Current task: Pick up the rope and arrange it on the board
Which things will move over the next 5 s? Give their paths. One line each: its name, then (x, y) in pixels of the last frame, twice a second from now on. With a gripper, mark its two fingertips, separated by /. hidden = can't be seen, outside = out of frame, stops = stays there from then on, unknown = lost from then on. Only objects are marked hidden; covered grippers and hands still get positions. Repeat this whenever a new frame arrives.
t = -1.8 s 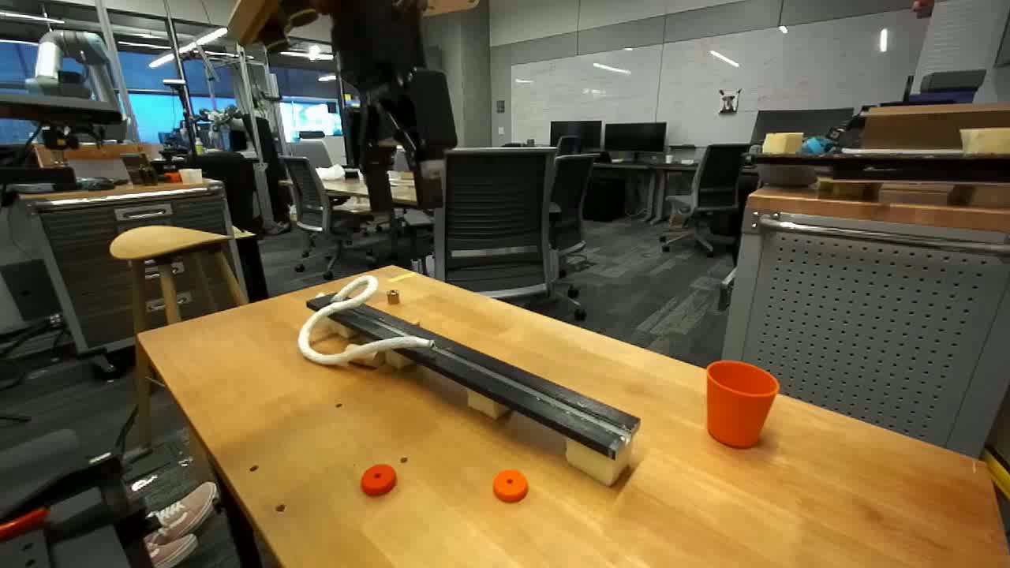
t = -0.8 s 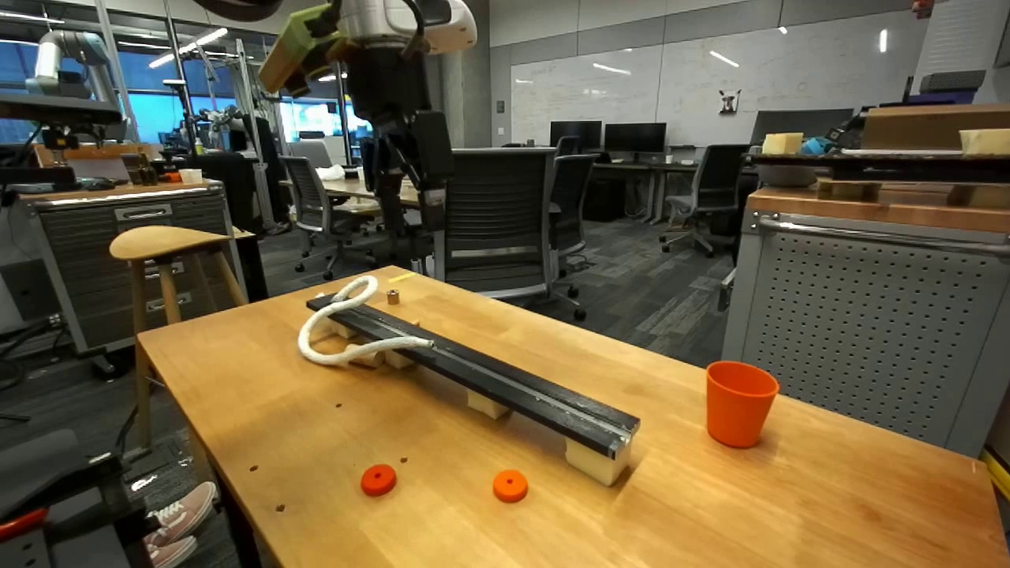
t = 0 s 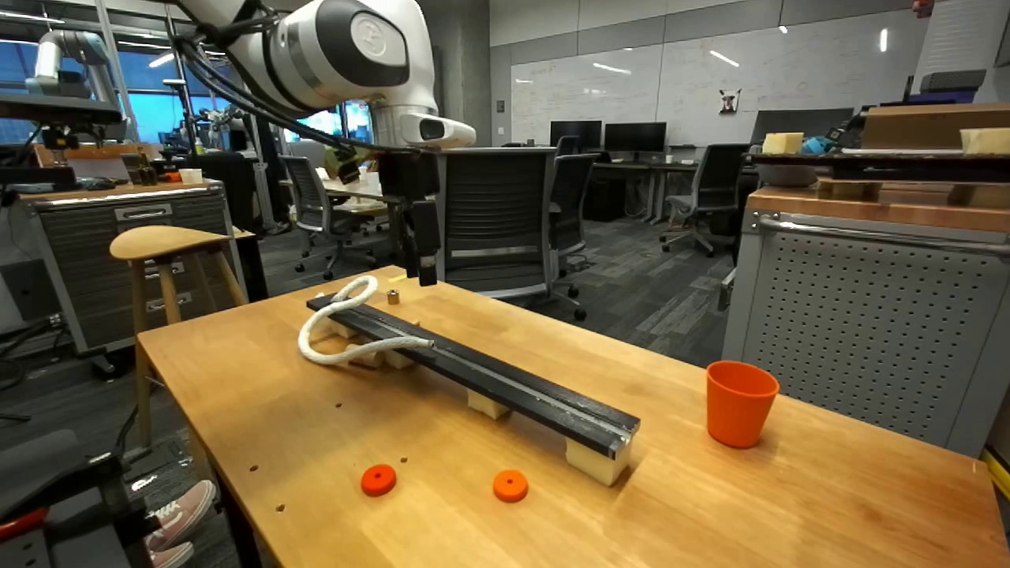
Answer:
white rope: (349, 327) (349, 327) (349, 327) (349, 327) (349, 327) (349, 330) (348, 332) (373, 338) (414, 347) (455, 347) (477, 339)
gripper: (430, 285)/(416, 278) (427, 310)/(426, 303) (416, 322)/(423, 311) (400, 340)/(412, 328) (405, 347)/(418, 335) (416, 344)/(423, 337) (424, 344)/(425, 343) (446, 338)/(448, 337) (515, 331)/(517, 329) (567, 355)/(569, 354) (591, 354)/(593, 352)

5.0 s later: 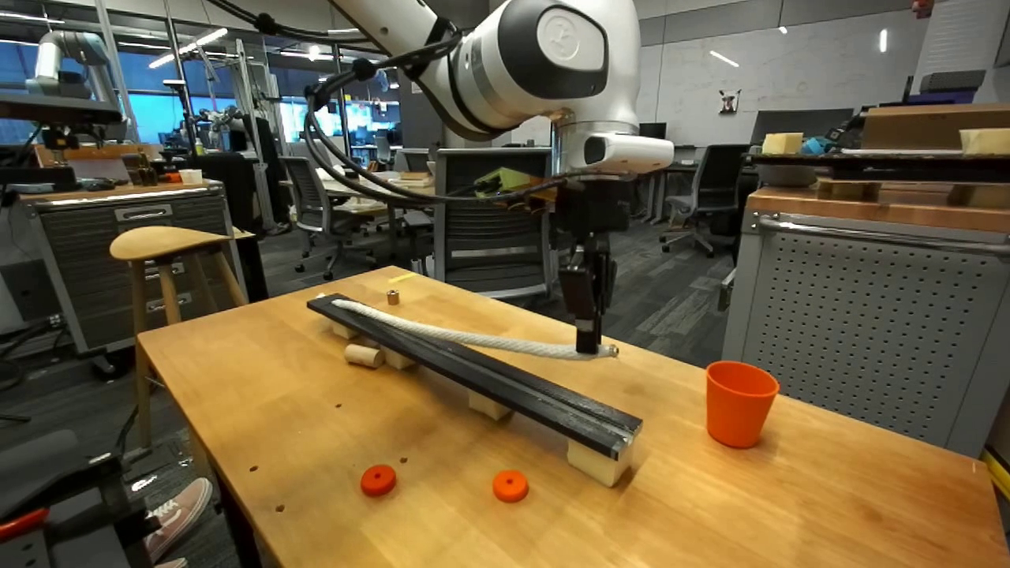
white rope: (477, 339) (474, 357) (476, 365) (477, 368) (478, 369) (480, 369) stops
gripper: (591, 354)/(593, 352) (588, 376)/(590, 374) (595, 402)/(597, 400) (593, 418)/(596, 416) (599, 418)/(602, 416) (604, 414)/(608, 412) (605, 423)/(609, 421) (606, 422)/(610, 421) (609, 419)/(613, 418) stops

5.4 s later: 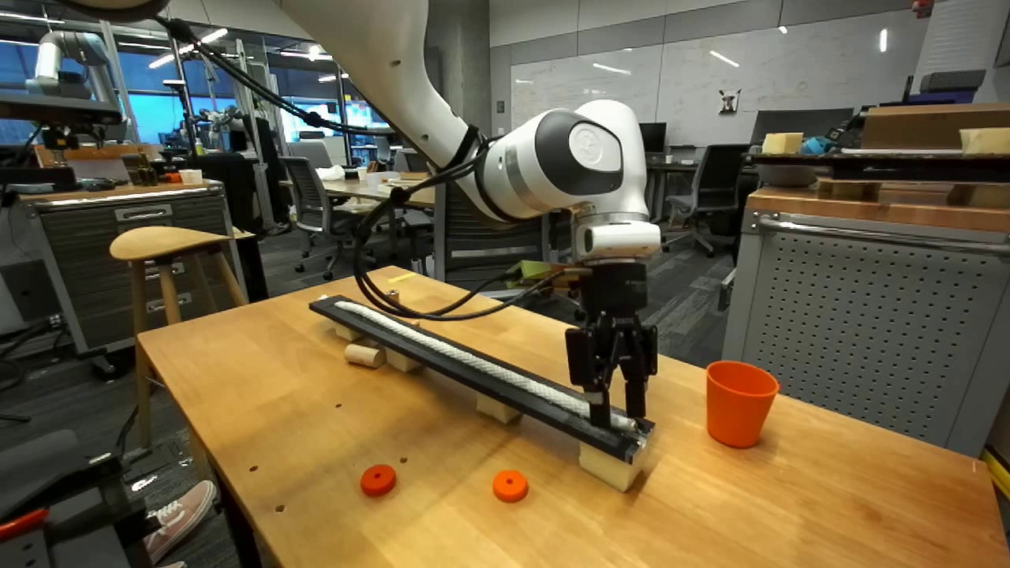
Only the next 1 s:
gripper: (606, 428)/(638, 417) (610, 398)/(645, 385) (599, 317)/(607, 308)

